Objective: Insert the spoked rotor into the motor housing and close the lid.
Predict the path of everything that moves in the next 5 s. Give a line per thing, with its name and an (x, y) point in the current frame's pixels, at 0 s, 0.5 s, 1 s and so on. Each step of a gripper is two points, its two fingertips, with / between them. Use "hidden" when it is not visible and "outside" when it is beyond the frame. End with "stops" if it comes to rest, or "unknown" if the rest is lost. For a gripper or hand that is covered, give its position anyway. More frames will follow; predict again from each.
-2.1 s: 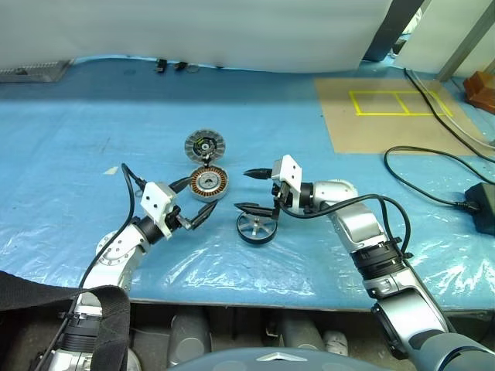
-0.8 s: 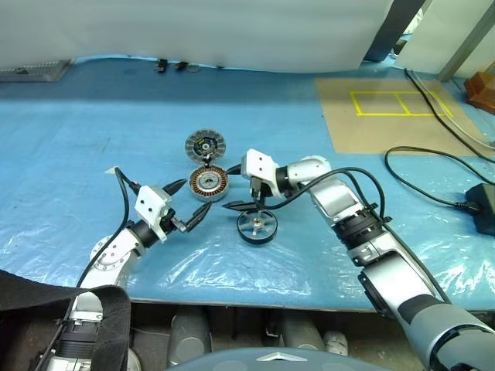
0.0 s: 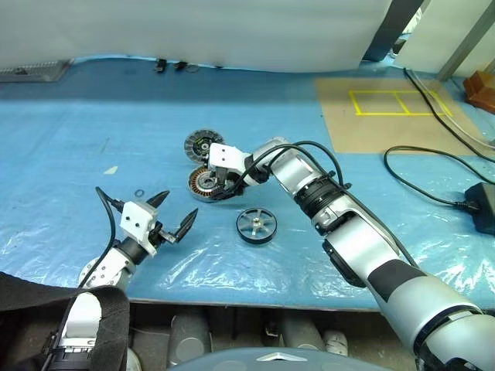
motor housing with copper coils: (208, 183) (208, 183) (206, 190) (203, 199) (198, 220) stops
round grey motor lid: (205, 146) (205, 146) (201, 153) (196, 161) (187, 180) stops
left gripper: (170, 191)/(198, 208) (168, 194)/(196, 211) (157, 195)/(186, 212) (144, 196)/(174, 213) (143, 194)/(172, 211) (141, 192)/(170, 209) (122, 191)/(154, 199) (114, 190)/(147, 193) (120, 191)/(148, 194) (127, 193)/(145, 195) (131, 192)/(143, 194)
right gripper: (206, 170)/(209, 199) (203, 172)/(205, 200) (201, 179)/(205, 207) (200, 189)/(204, 216) (193, 207)/(200, 237) (190, 202)/(197, 240) (207, 195)/(208, 226) (221, 190)/(221, 214) (223, 189)/(222, 212) stops

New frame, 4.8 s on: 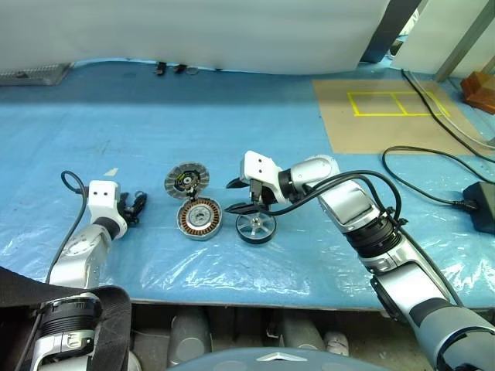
small dark ring: (139, 193) (137, 195) (153, 207) (179, 211) (199, 210) (199, 215) stops
left gripper: (128, 192)/(145, 194) (135, 192)/(140, 193) (152, 204)/(158, 206) (176, 206)/(183, 213) (196, 206)/(203, 213) (197, 210)/(202, 216) (198, 211)/(203, 216) (195, 208)/(201, 214) (192, 203)/(199, 211) (195, 205)/(199, 210) (197, 208)/(201, 212)
right gripper: (225, 188)/(224, 210) (224, 186)/(223, 209) (225, 181)/(221, 202) (234, 179)/(230, 202) (227, 175)/(223, 198) (227, 180)/(224, 204) stops

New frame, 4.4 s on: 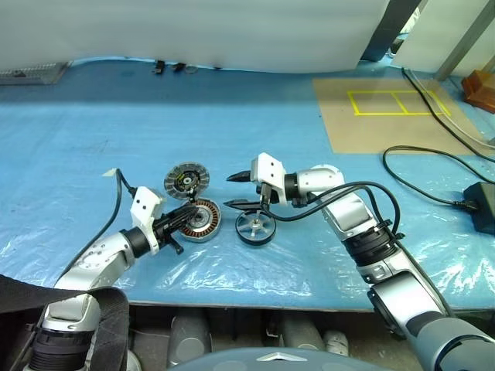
left gripper: (194, 204)/(199, 209) (197, 207)/(201, 212) (199, 210)/(203, 214) (195, 206)/(199, 209) (198, 212)/(202, 216) (202, 208)/(205, 211) (204, 208)/(207, 212) (203, 213)/(207, 217) (197, 211)/(200, 215) (197, 214)/(200, 218) (194, 208)/(197, 212)

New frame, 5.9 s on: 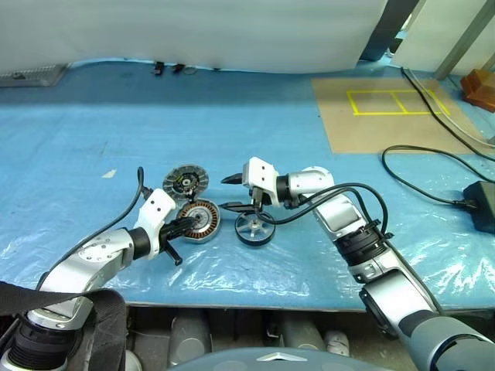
spoked rotor: (256, 226) (256, 226) (256, 226) (256, 226) (256, 226) (256, 226) (256, 226) (256, 226) (256, 226) (254, 225) (241, 219)
left gripper: (193, 218)/(196, 222) (196, 207)/(200, 211) (199, 206)/(202, 210) (197, 207)/(200, 211) (200, 213)/(203, 217) (202, 213)/(205, 217) (199, 211)/(202, 214) (199, 214)/(203, 218) (206, 222)/(211, 225) (202, 215)/(207, 218) (187, 215)/(191, 218)
right gripper: (220, 182)/(218, 206) (219, 182)/(217, 206) (219, 182)/(217, 207) (219, 183)/(217, 207) (220, 184)/(218, 208) (219, 185)/(218, 209) (218, 185)/(217, 209) (233, 192)/(234, 215) (253, 205)/(258, 227) (250, 212)/(257, 231) (239, 209)/(245, 223)

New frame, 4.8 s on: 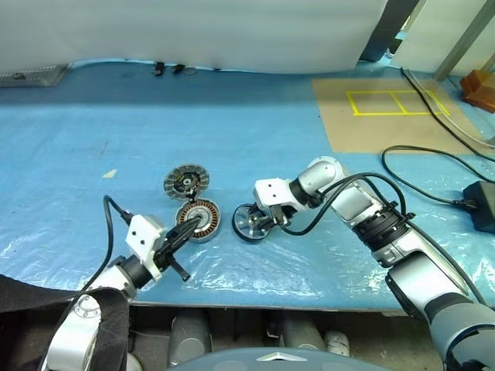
round grey motor lid: (186, 181) (186, 181) (186, 181) (186, 181) (186, 181) (186, 181) (186, 181) (189, 181) (191, 183) (202, 195) (205, 209)
spoked rotor: (251, 223) (226, 213) (195, 206) (200, 212) (198, 217) (198, 218) (198, 218) (200, 218) (200, 218) (204, 216) hidden
left gripper: (197, 216)/(202, 219) (171, 213)/(176, 216) (169, 223)/(174, 225) (171, 219)/(176, 222) (175, 211)/(180, 214) (180, 201)/(185, 204) (173, 191)/(178, 194) (140, 154)/(144, 156) (192, 156)/(195, 159) (219, 182)/(221, 186) (229, 203)/(230, 207)
right gripper: (249, 213)/(256, 227) (224, 202)/(229, 217) (194, 196)/(197, 211) (201, 199)/(204, 218) (198, 198)/(201, 223) (190, 196)/(191, 207) (190, 214)/(192, 219) (200, 207)/(201, 211) (218, 212)/(219, 216) (222, 201)/(223, 205) (206, 180)/(207, 183)

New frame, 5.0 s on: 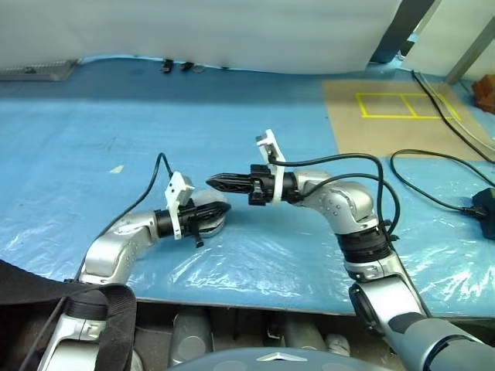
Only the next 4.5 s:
round grey motor lid: (205, 209) (204, 211) (200, 212) (197, 213) stops
left gripper: (229, 203)/(230, 207) (212, 204)/(215, 207) (180, 208)/(185, 211) (163, 207)/(168, 209) (163, 202)/(167, 204) (165, 198)/(170, 200) (165, 198)/(170, 200) (165, 198)/(170, 200) (178, 204)/(182, 207) (196, 206)/(200, 210)
right gripper: (206, 180)/(207, 183) (192, 182)/(190, 189) (193, 183)/(184, 203) (190, 198)/(186, 224) (190, 197)/(186, 229) (190, 197)/(187, 231) (191, 198)/(188, 229) (191, 199)/(188, 228) (191, 198)/(188, 228) (193, 195)/(187, 230)

